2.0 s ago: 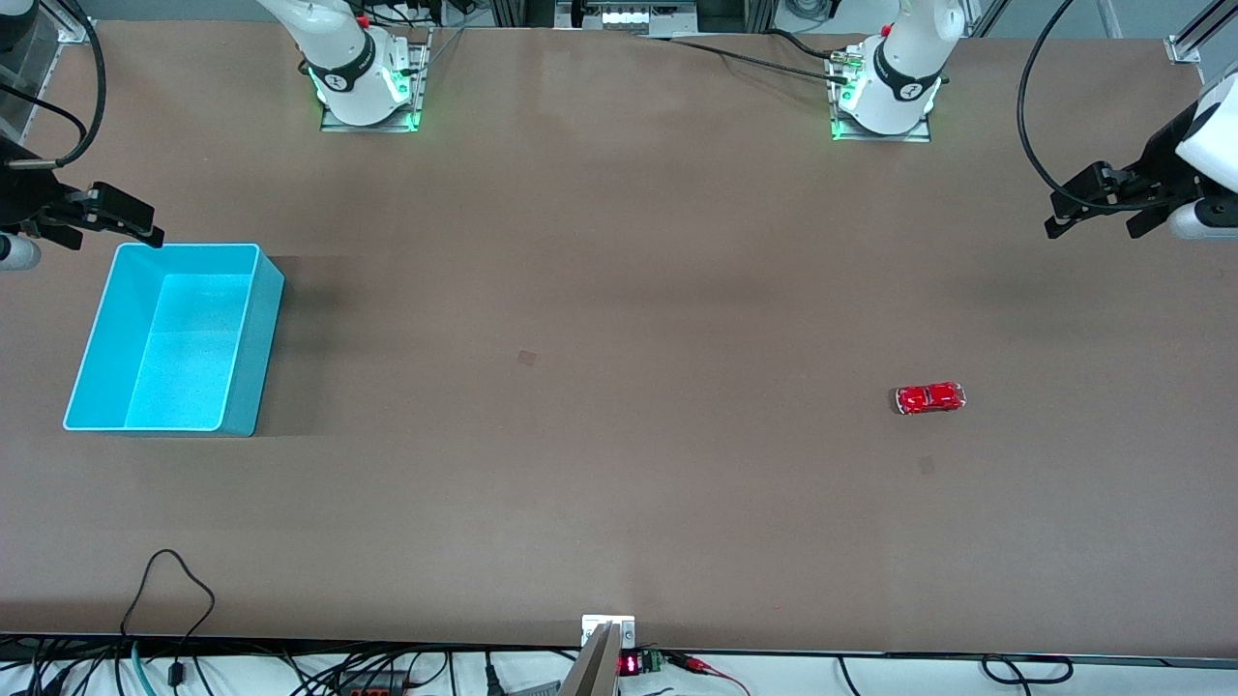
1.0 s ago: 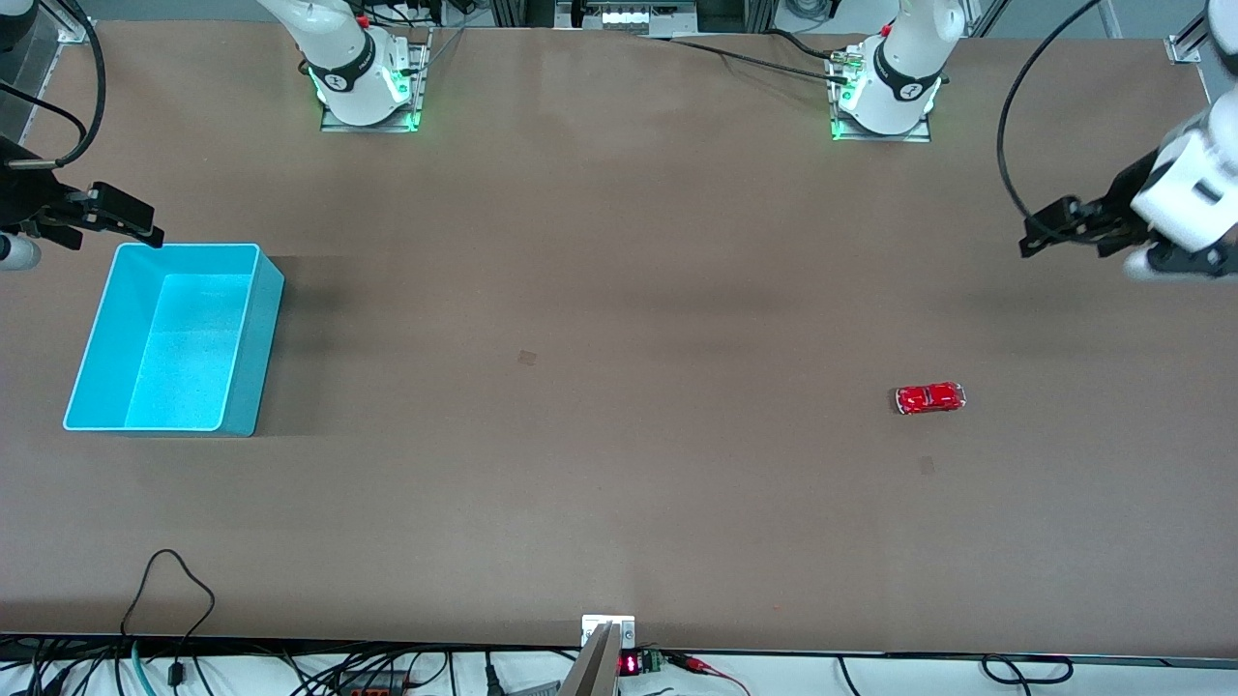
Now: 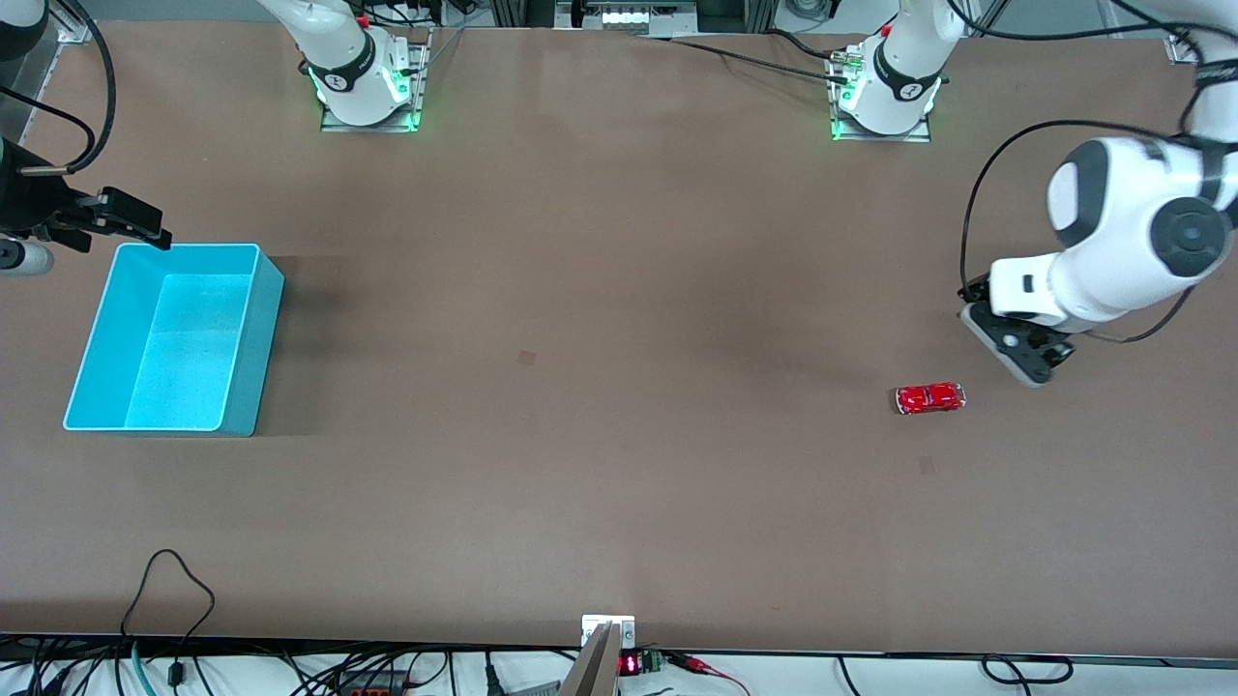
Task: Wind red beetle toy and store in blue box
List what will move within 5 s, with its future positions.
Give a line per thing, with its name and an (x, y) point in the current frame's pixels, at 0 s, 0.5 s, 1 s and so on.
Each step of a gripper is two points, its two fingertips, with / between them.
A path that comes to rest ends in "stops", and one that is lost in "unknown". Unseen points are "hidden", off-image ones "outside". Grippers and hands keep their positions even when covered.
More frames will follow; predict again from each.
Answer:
red beetle toy car: (928, 398) (928, 398) (928, 398) (928, 398) (928, 398) (928, 398) (928, 396) (928, 396) (928, 396) (943, 396) (958, 395)
robot's left gripper: (964, 314)/(1007, 358) (947, 335)/(967, 385) (932, 353)/(944, 402) (928, 361)/(939, 409) (929, 362)/(941, 409) (927, 374)/(937, 411) (928, 383)/(935, 407) (928, 384)/(935, 407) (929, 384)/(934, 407) (929, 384)/(934, 407) (944, 383)/(949, 406)

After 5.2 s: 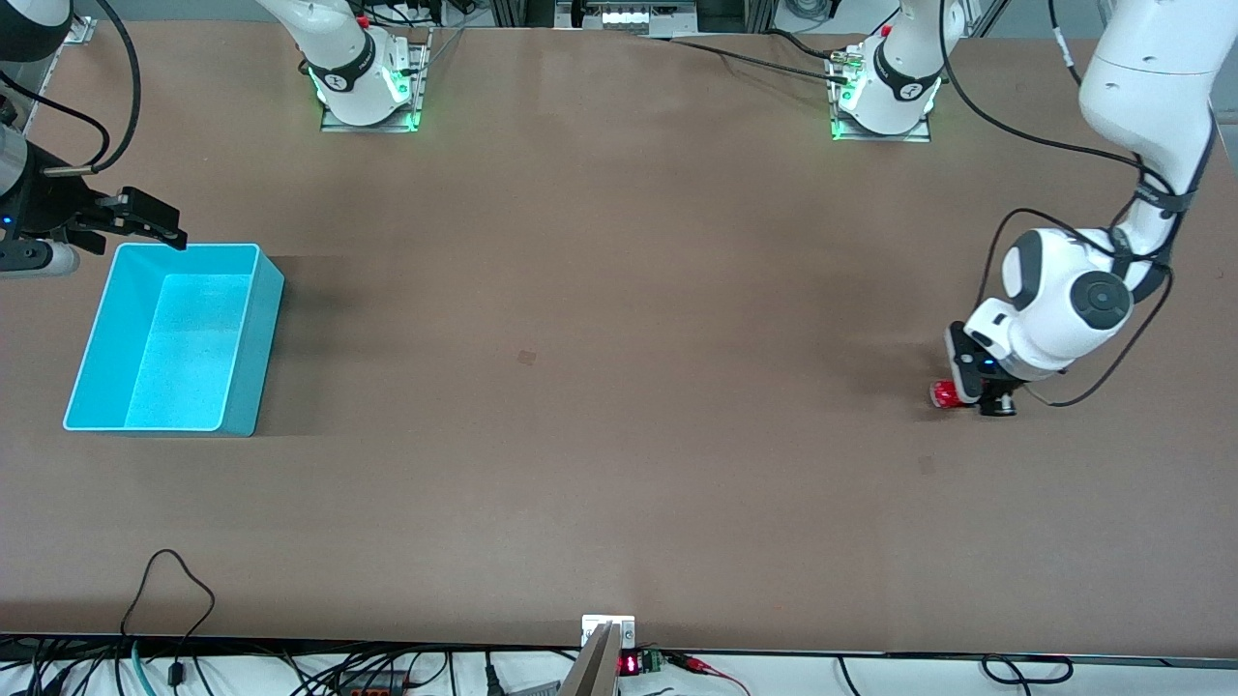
red beetle toy car: (963, 394) (905, 392) (847, 389) (789, 387) (520, 380) (325, 372) (313, 369) stops
robot's left gripper: (964, 381)/(969, 404) (1023, 379)/(1029, 401) (1003, 376)/(1007, 420) (985, 341)/(985, 398) (960, 344)/(990, 399) (964, 377)/(1026, 404) (1055, 361)/(1127, 360) (1078, 313)/(1153, 308) (1061, 282)/(1135, 279) stops
robot's right gripper: (105, 246)/(179, 242) (105, 246)/(179, 242) (105, 246)/(179, 242) (105, 246)/(179, 242) (105, 246)/(179, 242) (105, 246)/(178, 242) (114, 254)/(185, 251) (153, 274)/(219, 266) (202, 319)/(256, 286) (257, 351)/(287, 301) (293, 369)/(301, 319)

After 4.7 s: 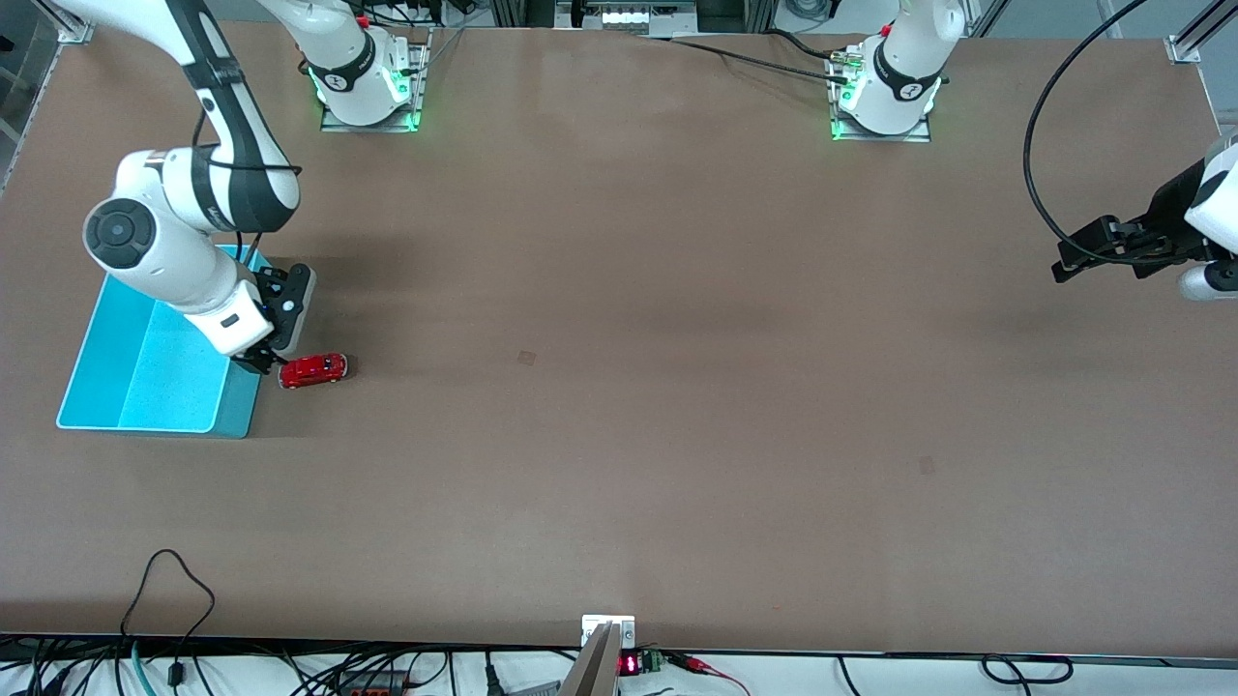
red beetle toy car: (313, 369) (313, 369) (313, 369) (313, 369) (312, 371) (291, 361) (220, 329) (177, 306) (199, 304) (206, 301) (211, 300)
robot's right gripper: (280, 361)/(296, 310) (301, 375)/(305, 327) (312, 385)/(316, 338) (318, 388)/(322, 344) (318, 381)/(321, 357) (301, 379)/(311, 354) (197, 340)/(227, 323) (161, 307)/(189, 304) (188, 313)/(212, 315) (193, 310)/(216, 313) (153, 318)/(200, 324)

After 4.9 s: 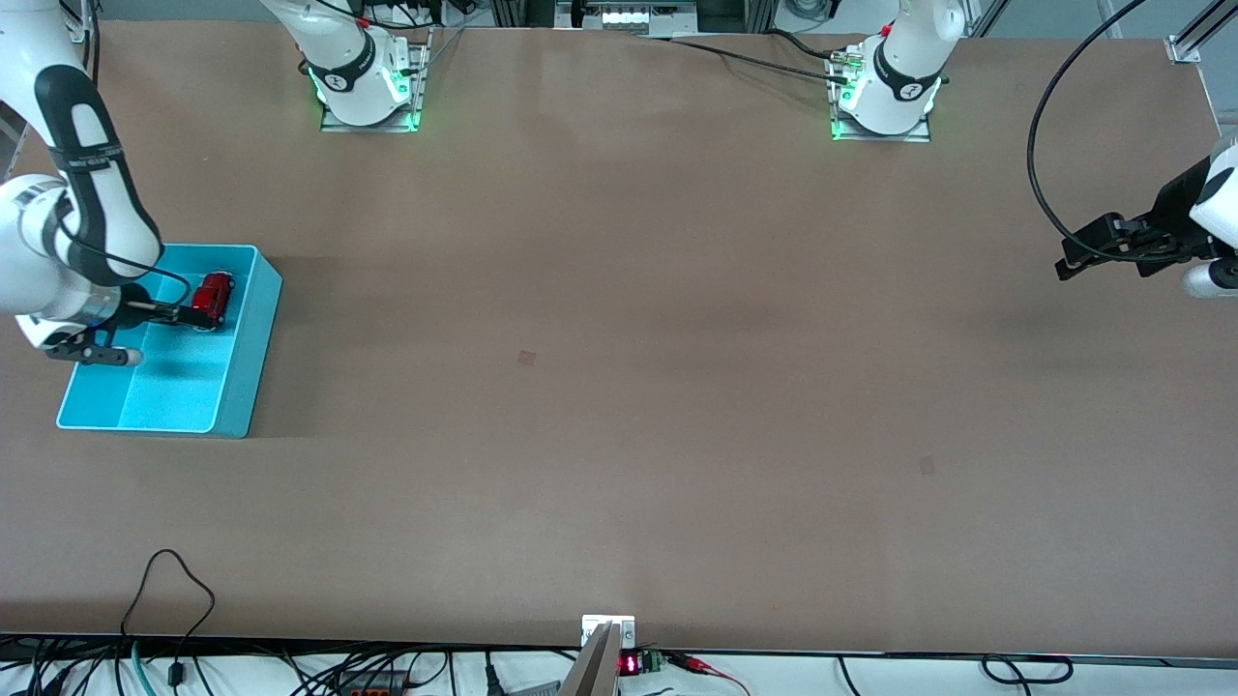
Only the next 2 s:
robot's right gripper: (159, 317)/(205, 322) (67, 319)/(127, 320) (46, 264)/(125, 252) (11, 203)/(97, 193) (24, 204)/(107, 198)

